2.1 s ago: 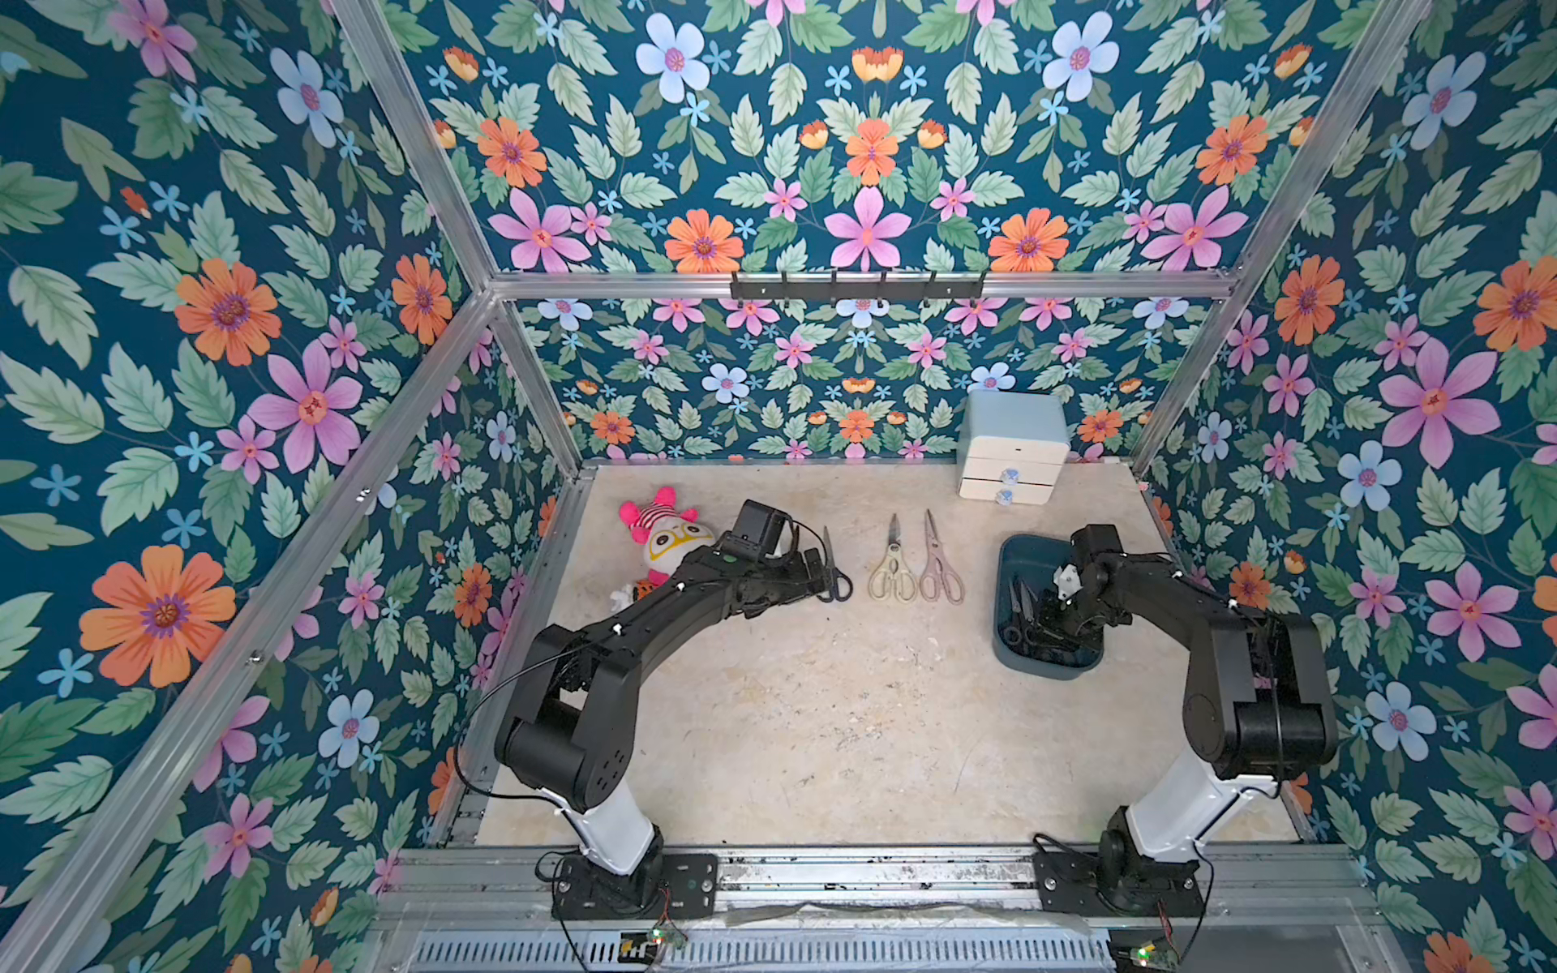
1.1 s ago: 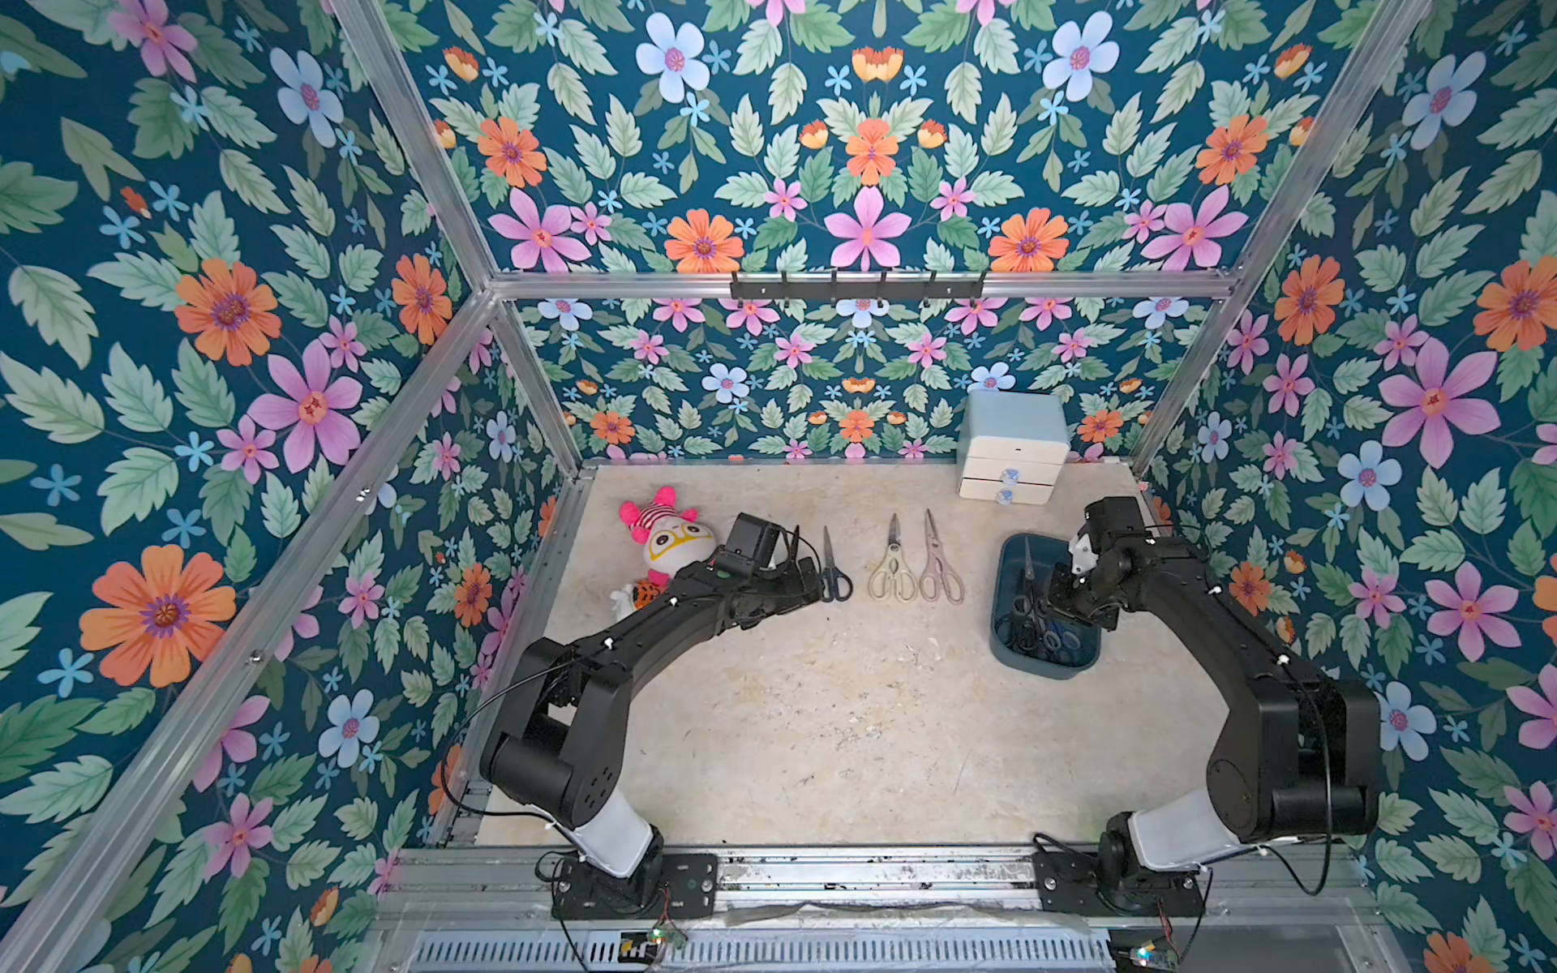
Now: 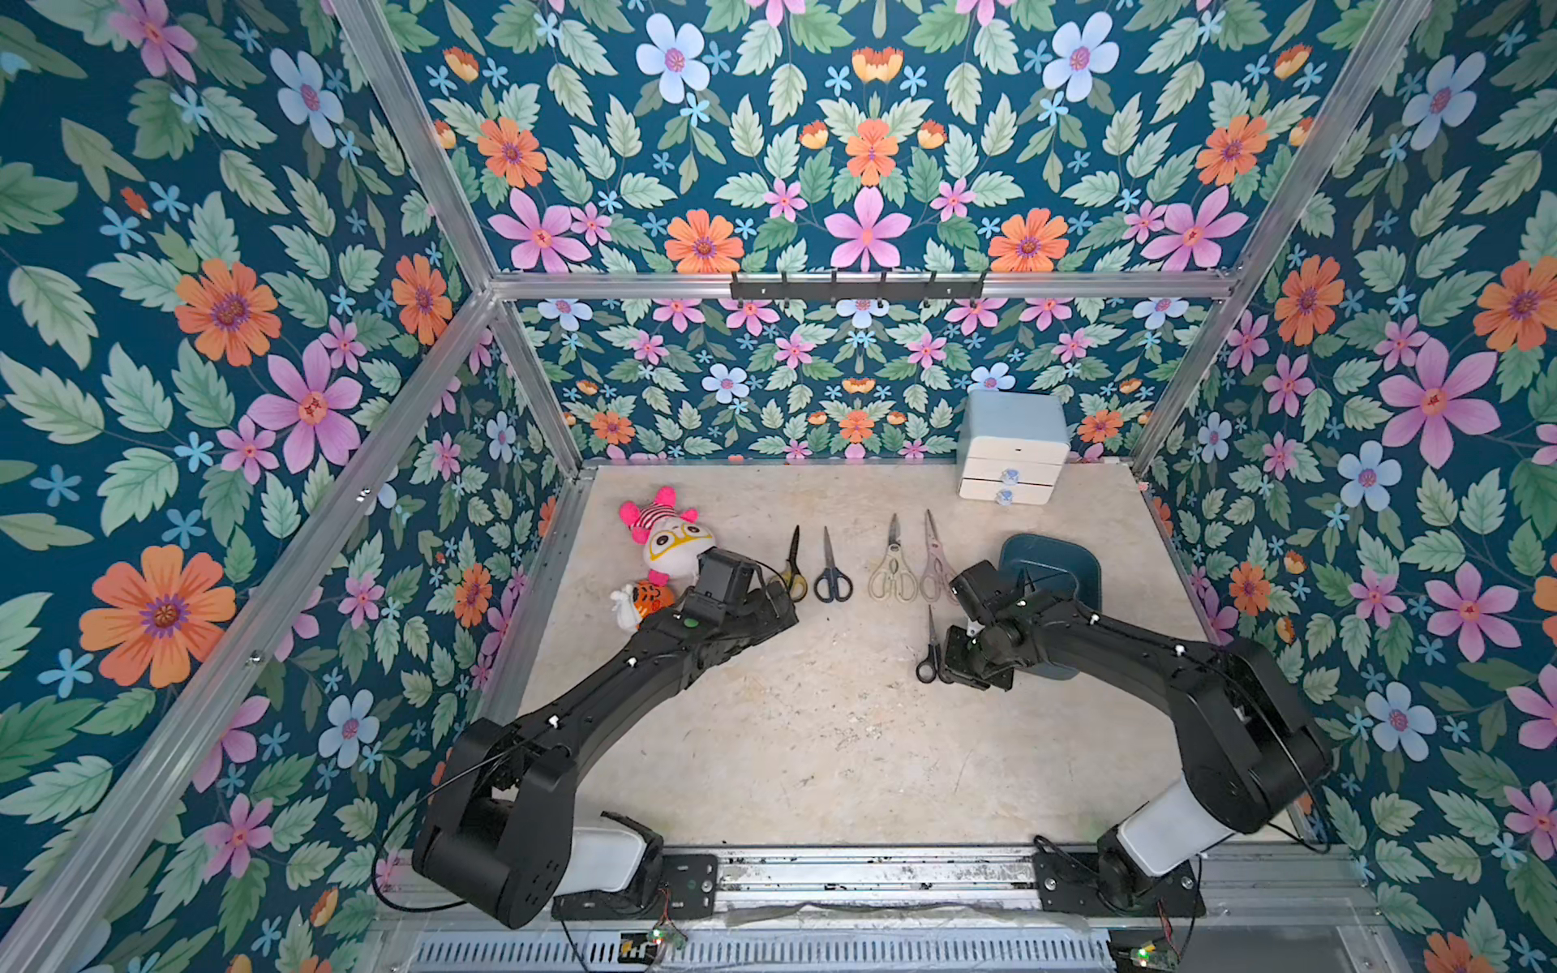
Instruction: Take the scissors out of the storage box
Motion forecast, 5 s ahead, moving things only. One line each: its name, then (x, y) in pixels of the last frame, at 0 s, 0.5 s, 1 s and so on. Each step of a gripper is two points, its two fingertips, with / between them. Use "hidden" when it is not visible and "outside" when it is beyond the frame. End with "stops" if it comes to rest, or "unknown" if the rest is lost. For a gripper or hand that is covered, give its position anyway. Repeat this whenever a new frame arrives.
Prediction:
blue-handled scissors: hidden hidden hidden (1041, 625) (1041, 625) (1041, 625) (1041, 625) (1041, 625) (1043, 612) (1048, 595) (1044, 587)
left gripper: (793, 620)/(783, 598) (791, 625)/(781, 603) (794, 618)/(785, 596) (804, 602)/(797, 580) (814, 594)/(807, 572) (817, 598)/(810, 576) (811, 605)/(803, 583) (808, 608)/(801, 586) stops
right gripper: (944, 664)/(949, 674) (946, 667)/(951, 679) (953, 642)/(960, 661) (974, 609)/(981, 626) (1049, 615)/(1058, 632) (1042, 622)/(1052, 639) (1034, 627)/(1044, 642) (1036, 630)/(1044, 640) (1039, 621)/(1046, 631) (1046, 609)/(1053, 619) (1046, 604)/(1053, 613)

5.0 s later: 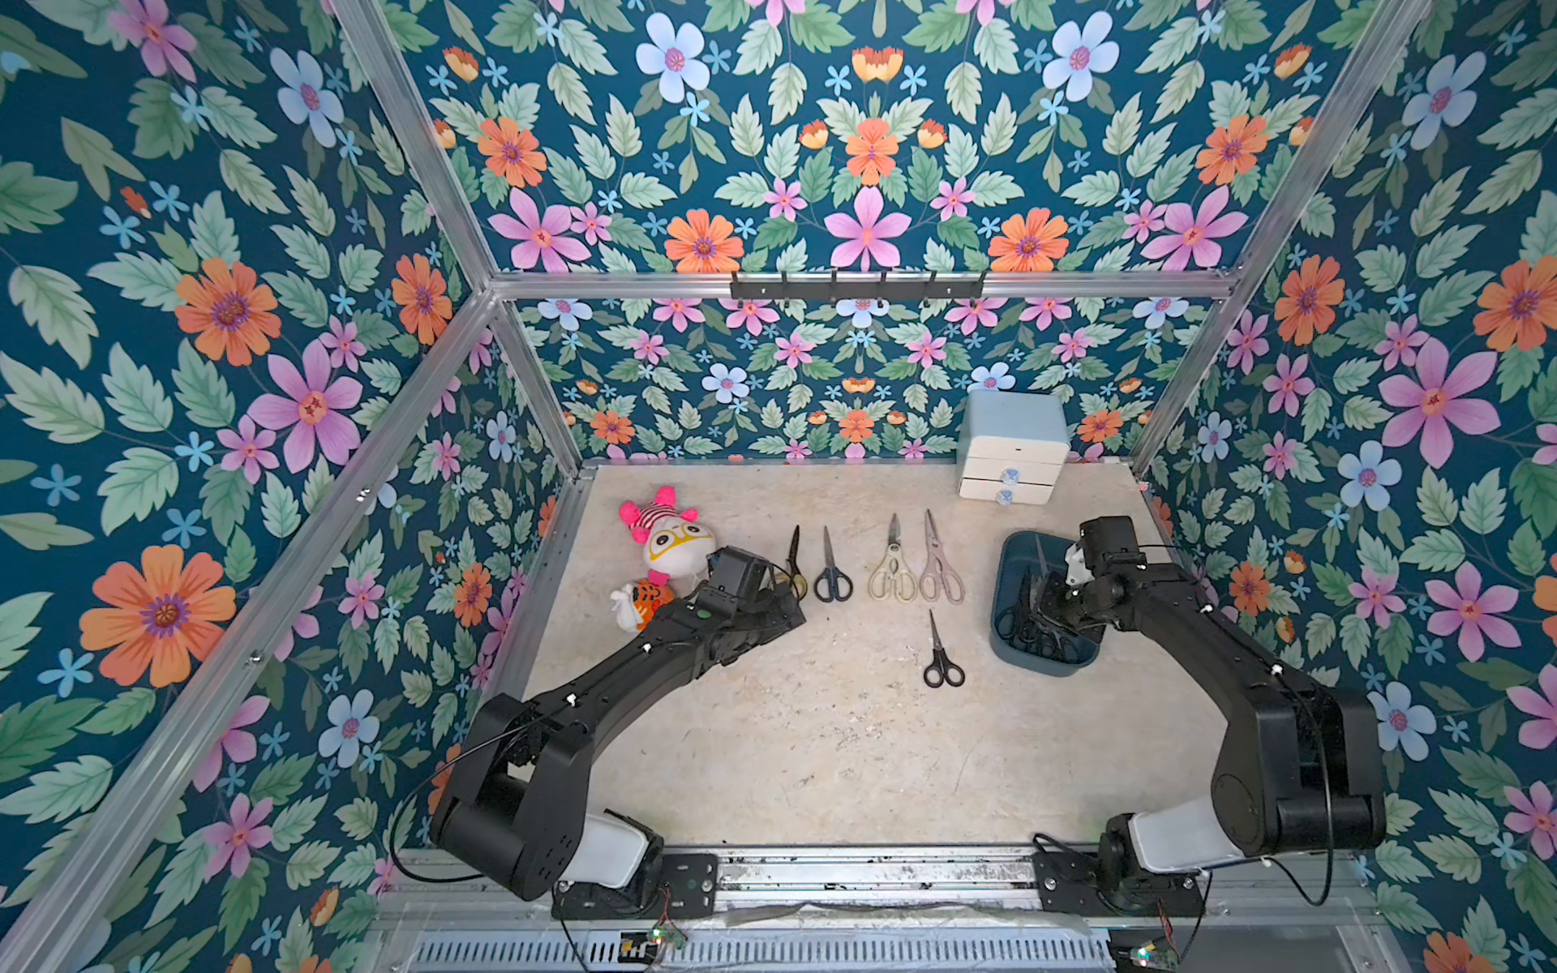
blue-handled scissors: (1044, 586) (968, 596) (903, 652) (881, 657) stops
left gripper: (803, 618)/(793, 596) (786, 618)/(776, 596) (766, 625)/(754, 603) (757, 640)/(744, 618) (754, 642)/(744, 618) (764, 618)/(752, 596) (785, 595)/(776, 573) (807, 590)/(799, 568) (807, 602)/(800, 580) stops
right gripper: (1046, 603)/(1053, 613) (966, 620)/(971, 630) (893, 671)/(900, 681) (866, 674)/(873, 684) (864, 671)/(876, 688) (864, 630)/(876, 647) (982, 609)/(994, 626) (1036, 614)/(1048, 630) stops

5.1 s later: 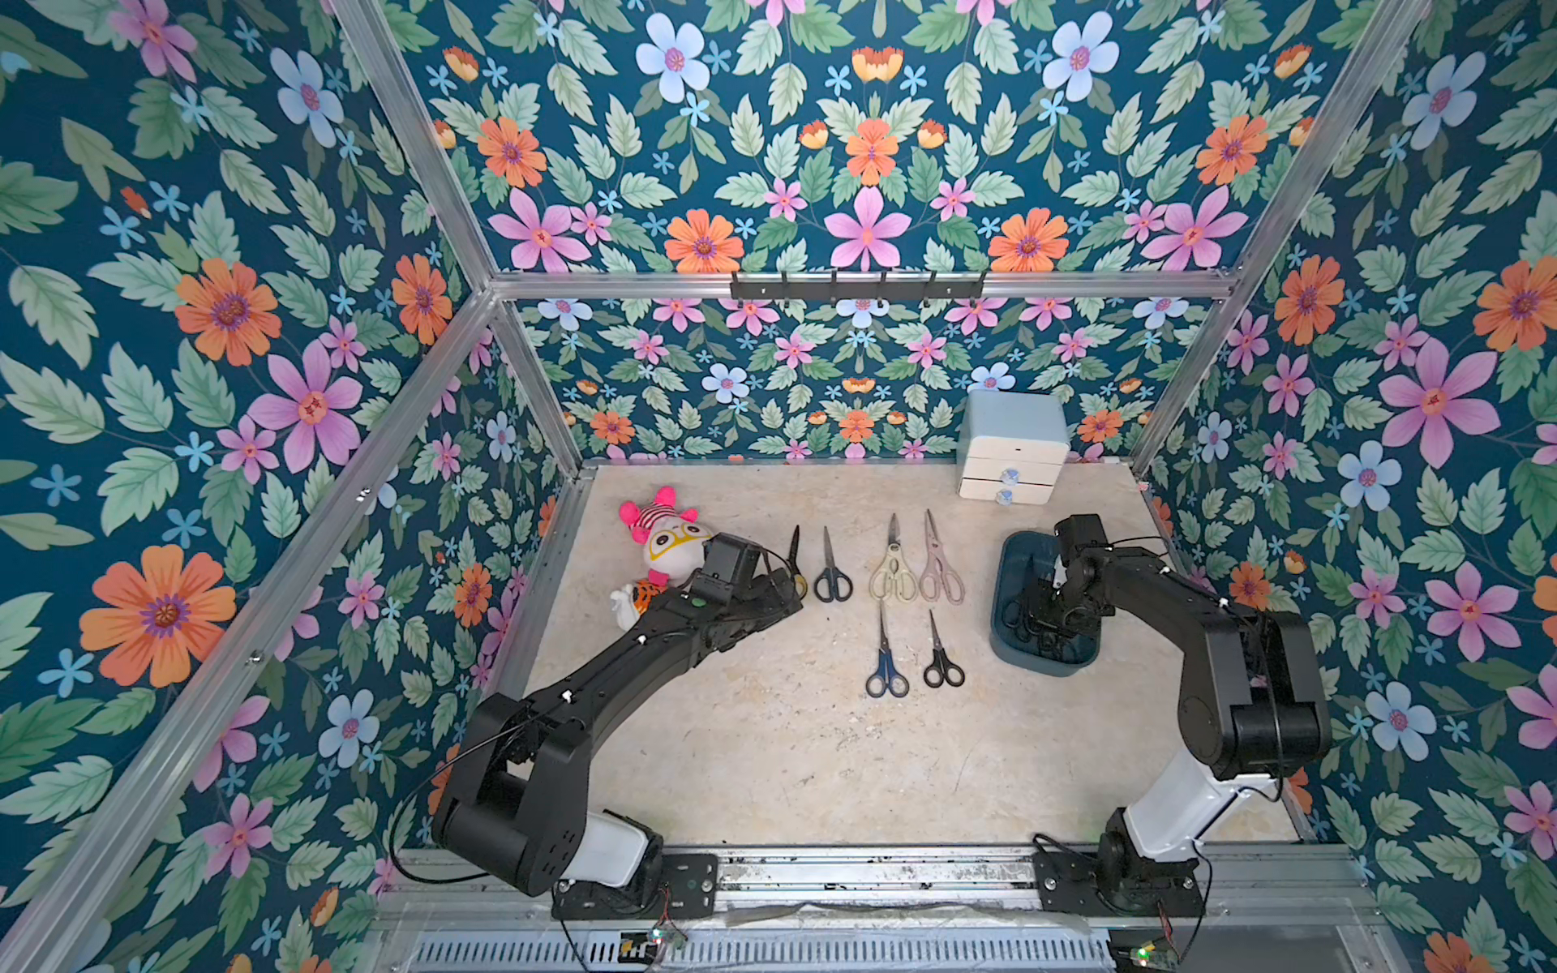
large all-black scissors: (1032, 611) (1041, 591) (1041, 591) (918, 607) (838, 656) stops
left gripper: (800, 606)/(791, 584) (800, 606)/(791, 584) (789, 622)/(782, 600) (776, 630)/(764, 608) (747, 634)/(735, 610) (741, 642)/(730, 618) (745, 631)/(734, 607) (779, 605)/(769, 582) (821, 582)/(814, 560) (833, 569)/(826, 547) (837, 567)/(830, 545)
right gripper: (1032, 618)/(1039, 628) (1041, 601)/(1048, 611) (1041, 608)/(1048, 617) (930, 631)/(935, 641) (849, 672)/(855, 684) (825, 674)/(837, 685) (841, 655)/(856, 668) (932, 614)/(947, 629) (1032, 594)/(1046, 607) (1039, 602)/(1054, 613) (1031, 610)/(1046, 620)

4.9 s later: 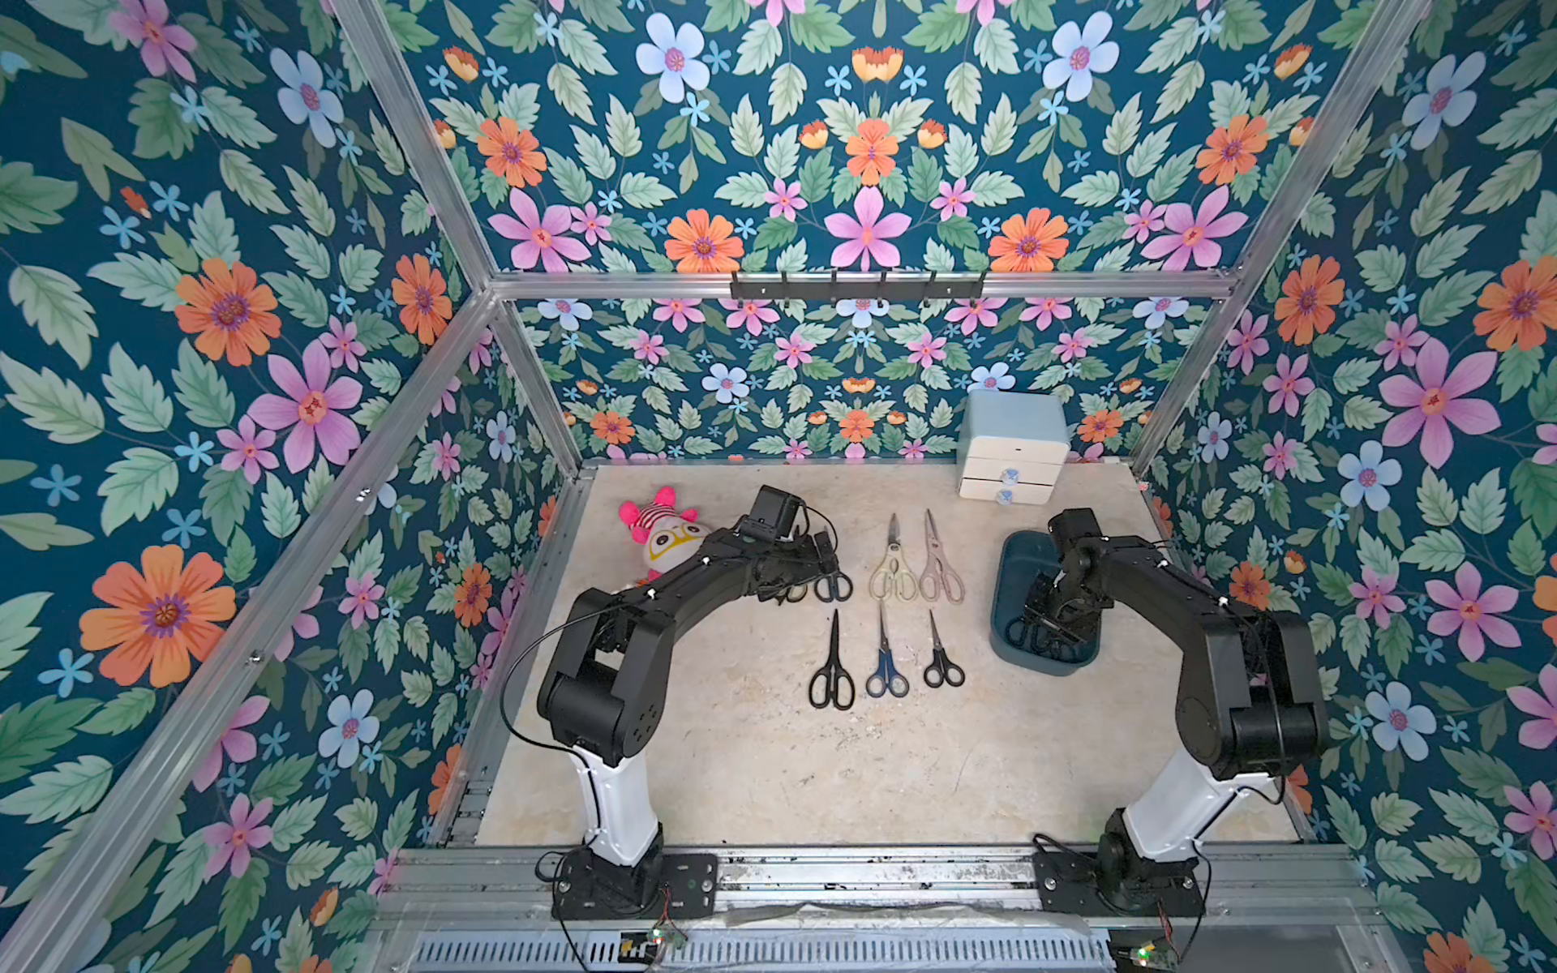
large black-handled scissors with silver blades: (1034, 620) (1034, 620) (1034, 620) (1036, 615) (1038, 590) (998, 588) (896, 623) (793, 659) (791, 671) (778, 667) (778, 667)
left gripper: (837, 567)/(830, 545) (837, 567)/(830, 545) (835, 565)/(827, 543) (831, 568)/(824, 546) (825, 572)/(818, 550) (805, 588)/(797, 566) (773, 607)/(764, 585) (740, 611)/(727, 589) (735, 615)/(725, 591) (737, 613)/(725, 591) (784, 597)/(775, 575)
right gripper: (1034, 611)/(1048, 620) (1024, 608)/(1039, 618) (1030, 614)/(1043, 622) (1035, 617)/(1044, 624) (1036, 597)/(1044, 605) (995, 598)/(1003, 606) (894, 634)/(901, 641) (793, 669)/(800, 676) (788, 679)/(798, 686) (766, 664)/(786, 674) (876, 607)/(894, 618)

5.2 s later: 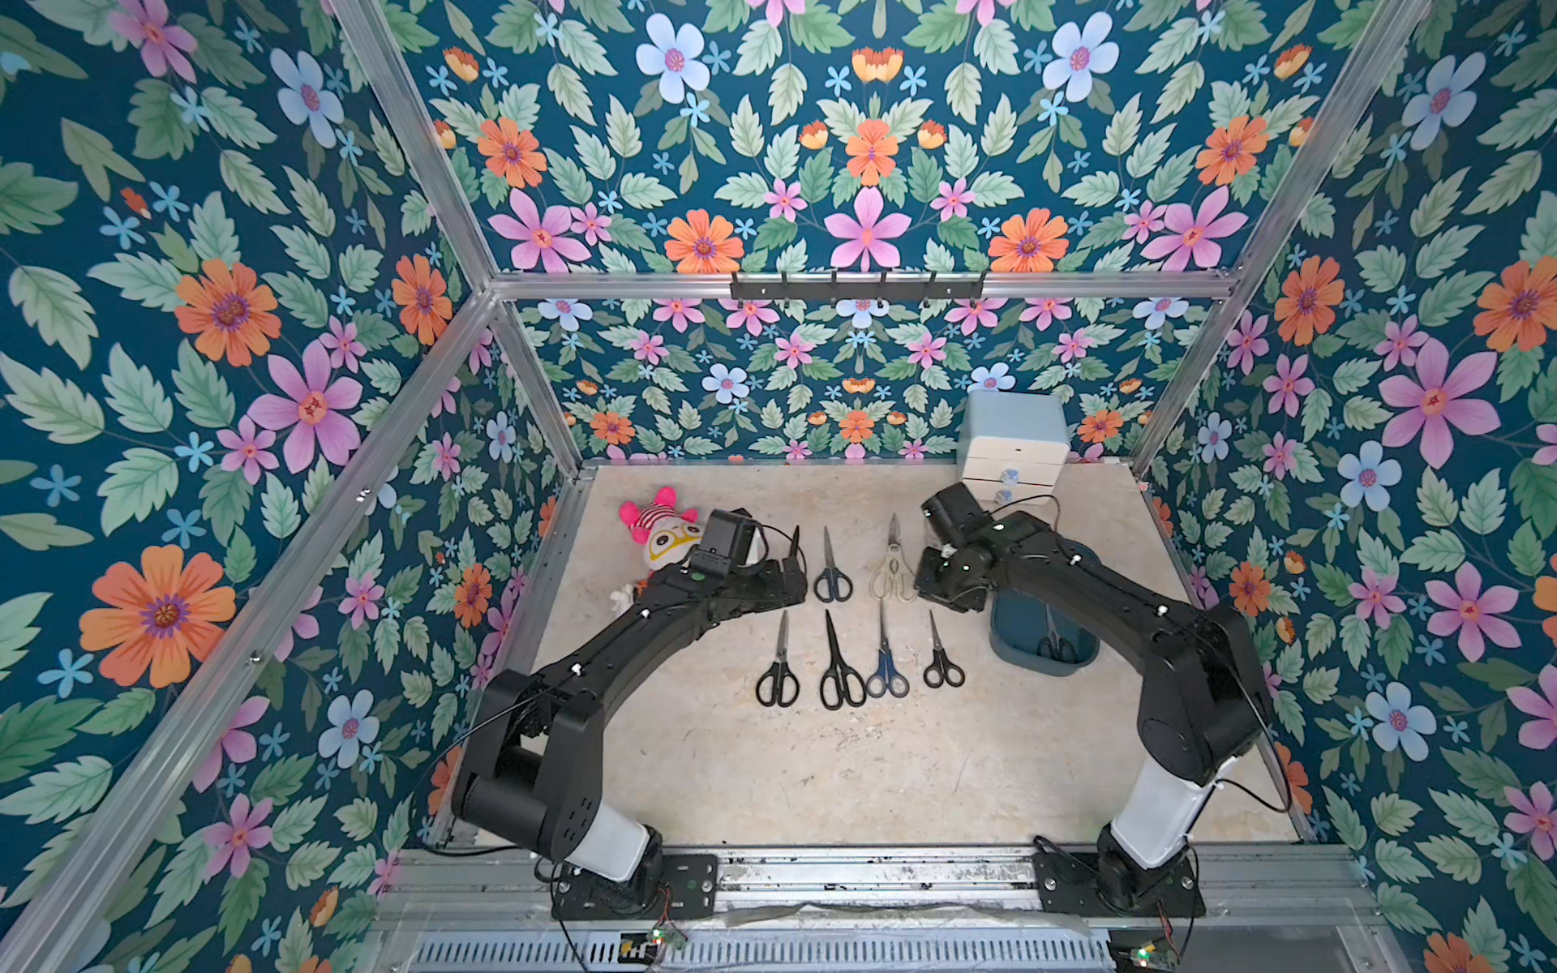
small black-handled scissors with silver blades: (1053, 635) (1053, 635) (1051, 617) (1048, 601) stops
left gripper: (803, 591)/(795, 569) (832, 581)/(825, 557) (831, 581)/(823, 557) (828, 582)/(821, 558) (822, 583)/(815, 561) (822, 582)/(814, 560) (819, 585)/(812, 564) (816, 590)/(808, 568) (811, 595)/(804, 573) (805, 598)/(798, 576) (798, 595)/(791, 573)
right gripper: (920, 584)/(937, 596) (1041, 615)/(1058, 628) (1037, 607)/(1054, 617) (1035, 597)/(1052, 605) (1042, 586)/(1058, 594) (1048, 595)/(1063, 605) (1030, 594)/(1047, 603) stops

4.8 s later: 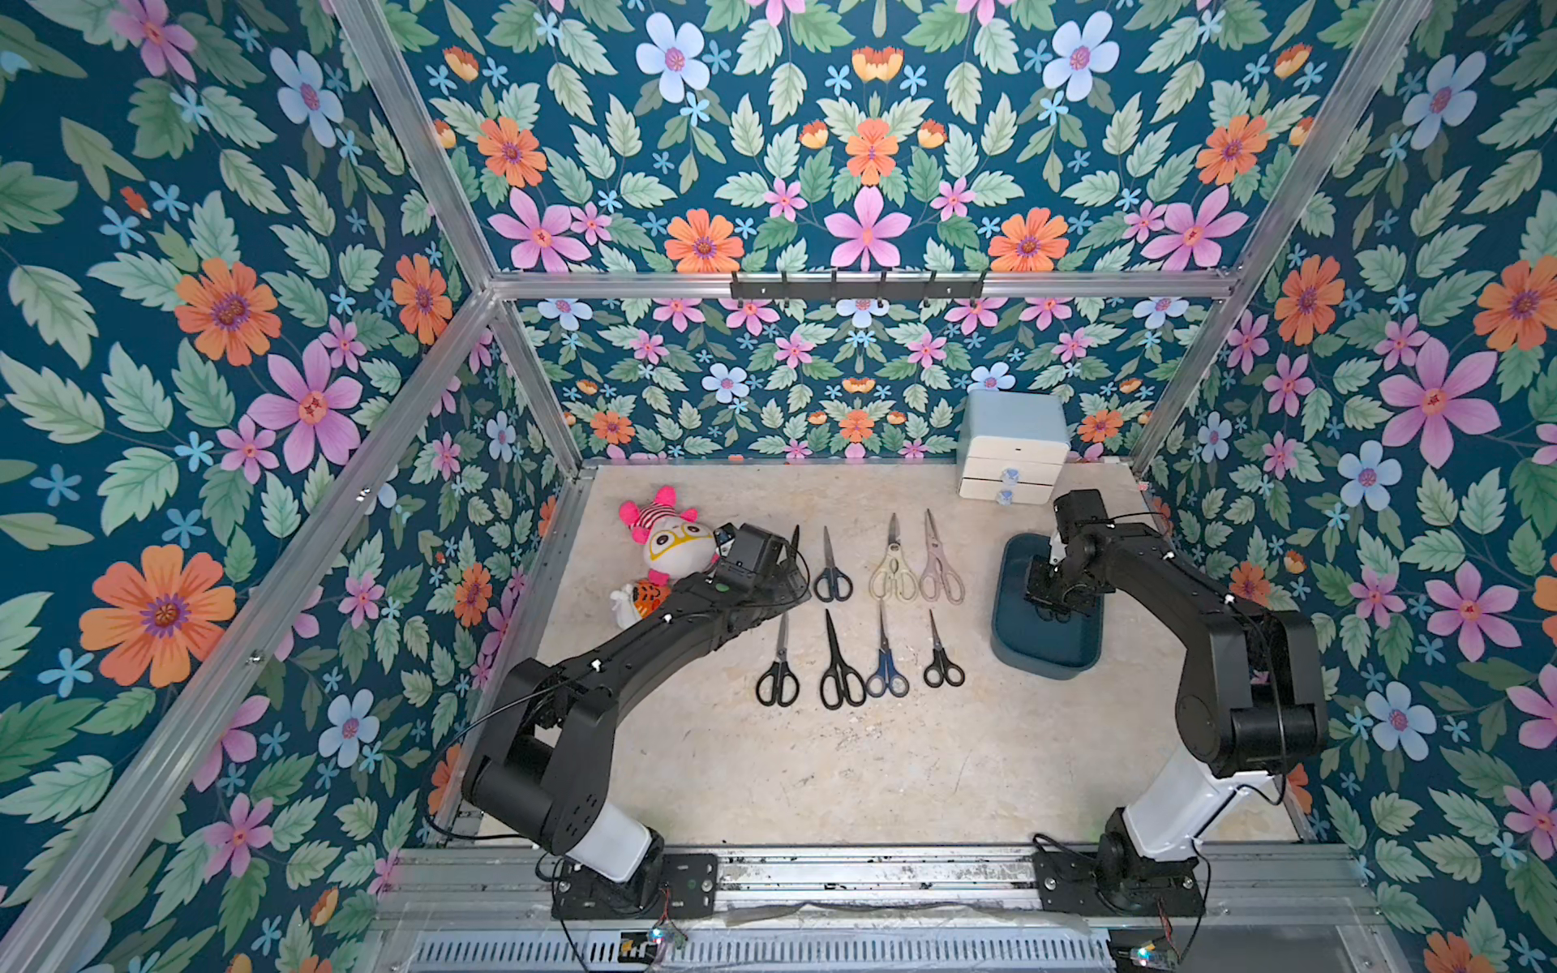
small black-handled scissors with silver blades: (1051, 594) (1051, 591) (967, 698) (948, 740) stops
left gripper: (800, 596)/(793, 574) (793, 594)/(786, 572) (784, 604)/(777, 580) (773, 625)/(765, 598) (768, 629)/(761, 602) (763, 625)/(755, 599) (744, 628)/(734, 601) (732, 630)/(722, 603) (722, 624)/(708, 601) (681, 613)/(601, 632) (681, 608)/(601, 620)
right gripper: (1034, 594)/(1041, 601) (1034, 598)/(1041, 608) (948, 706)/(955, 715) (928, 747)/(935, 757) (914, 733)/(928, 747) (896, 665)/(908, 679) (871, 640)/(885, 650) (868, 645)/(883, 655) (881, 621)/(899, 633) (1055, 594)/(1100, 603) (1075, 632)/(1138, 640)

